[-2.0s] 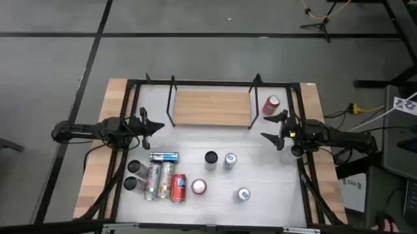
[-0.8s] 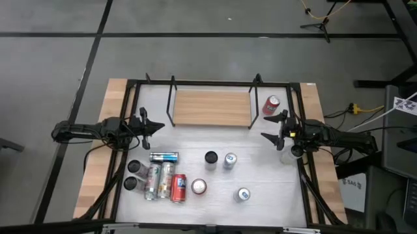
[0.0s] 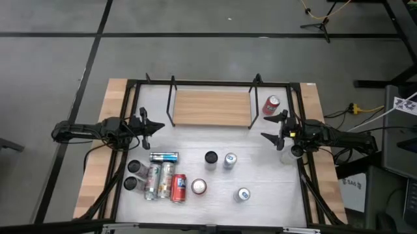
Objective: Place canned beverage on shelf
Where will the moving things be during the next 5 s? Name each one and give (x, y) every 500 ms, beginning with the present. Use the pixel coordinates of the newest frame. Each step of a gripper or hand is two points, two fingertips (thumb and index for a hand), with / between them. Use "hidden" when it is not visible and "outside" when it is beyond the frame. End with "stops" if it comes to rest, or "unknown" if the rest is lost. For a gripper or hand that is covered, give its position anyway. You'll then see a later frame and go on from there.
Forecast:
robot's right gripper: (261, 133)/(263, 118) (261, 133)/(263, 118) (262, 130)/(264, 118) (271, 123)/(270, 110) (273, 113)/(276, 99) (269, 111)/(276, 93) (273, 100)/(280, 85) (272, 97)/(276, 83) (273, 105)/(273, 91) (272, 107)/(272, 93) (273, 110)/(272, 97)

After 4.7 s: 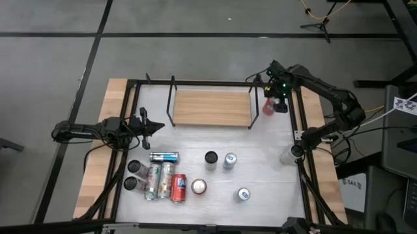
red soda can: (271, 105) (271, 105) (271, 105) (271, 105) (271, 105) (274, 98) (275, 82) (264, 78) (249, 87) (241, 97) (239, 98)
robot's right gripper: (275, 110)/(274, 96) (273, 110)/(273, 97) (273, 110)/(273, 97) (272, 110)/(272, 98) (273, 109)/(273, 98) (274, 101)/(275, 90) (278, 83)/(281, 70) (268, 83)/(270, 69) (252, 92)/(250, 79) (245, 103)/(242, 92) (241, 100)/(238, 89)

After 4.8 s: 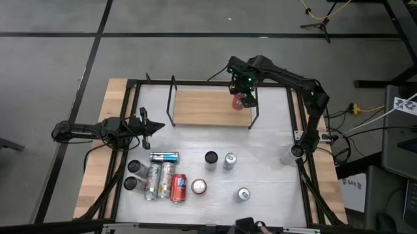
red soda can: (239, 99) (239, 96) (240, 93) stops
human hand: (259, 233)/(260, 225) (261, 227)/(261, 219) (263, 222)/(262, 212) (264, 219)/(262, 209) (264, 218)/(263, 207) (264, 217)/(264, 206) (268, 218)/(266, 206) (268, 218)/(266, 206) (265, 217)/(264, 207) stops
robot's right gripper: (242, 102)/(240, 92) (242, 96)/(240, 85) (242, 95)/(240, 85) (243, 97)/(241, 85) (244, 96)/(242, 83) (245, 95)/(243, 82) (246, 93)/(245, 80) (245, 82)/(244, 68) (242, 89)/(240, 76) (243, 93)/(242, 80) (242, 92)/(241, 80)

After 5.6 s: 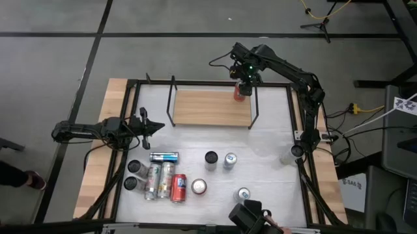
robot's left gripper: (165, 125)/(165, 125) (165, 125)/(165, 125) (165, 125)/(165, 125) (165, 125)/(165, 125) (165, 125)/(165, 125) (165, 125)/(165, 125) (165, 125)/(165, 125) (161, 120)/(161, 120) (155, 113)/(155, 117) (155, 108)/(155, 116) (184, 107)/(185, 117)
robot's right gripper: (241, 90)/(242, 81) (240, 90)/(244, 82) (238, 89)/(245, 83) (238, 89)/(245, 83) (238, 89)/(245, 83) (237, 90)/(245, 82) (236, 90)/(245, 81) (235, 82)/(244, 72) (241, 77)/(251, 66) (245, 91)/(254, 77) (252, 96)/(260, 82)

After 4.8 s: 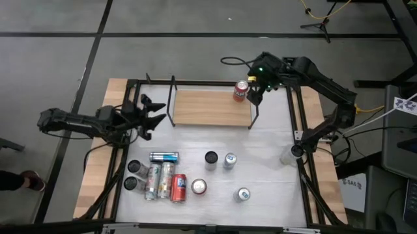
robot's left gripper: (169, 105)/(170, 115) (206, 115)/(205, 125) (212, 128)/(210, 137) (211, 148)/(208, 157) (211, 145)/(210, 155) (211, 147)/(209, 158) (211, 146)/(208, 163) (209, 149)/(206, 166) (210, 151)/(209, 168) (215, 152)/(214, 169) (215, 151)/(214, 167)
robot's right gripper: (248, 94)/(257, 81) (257, 97)/(266, 84) (256, 103)/(264, 90) (246, 107)/(251, 95) stops

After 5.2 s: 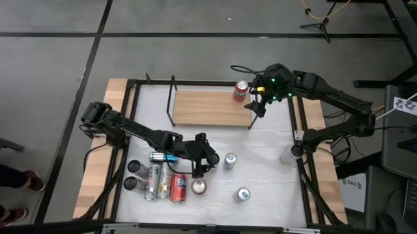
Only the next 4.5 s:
clear bottle with black cap: (212, 162) (213, 161) (214, 154) (211, 151) (208, 148) stops
robot's left gripper: (215, 152)/(214, 166) (216, 152)/(215, 163) (218, 146)/(214, 155) (218, 138)/(213, 147) (215, 139)/(209, 147) (209, 138)/(202, 146) (209, 139)/(202, 147) (211, 141)/(202, 151) stops

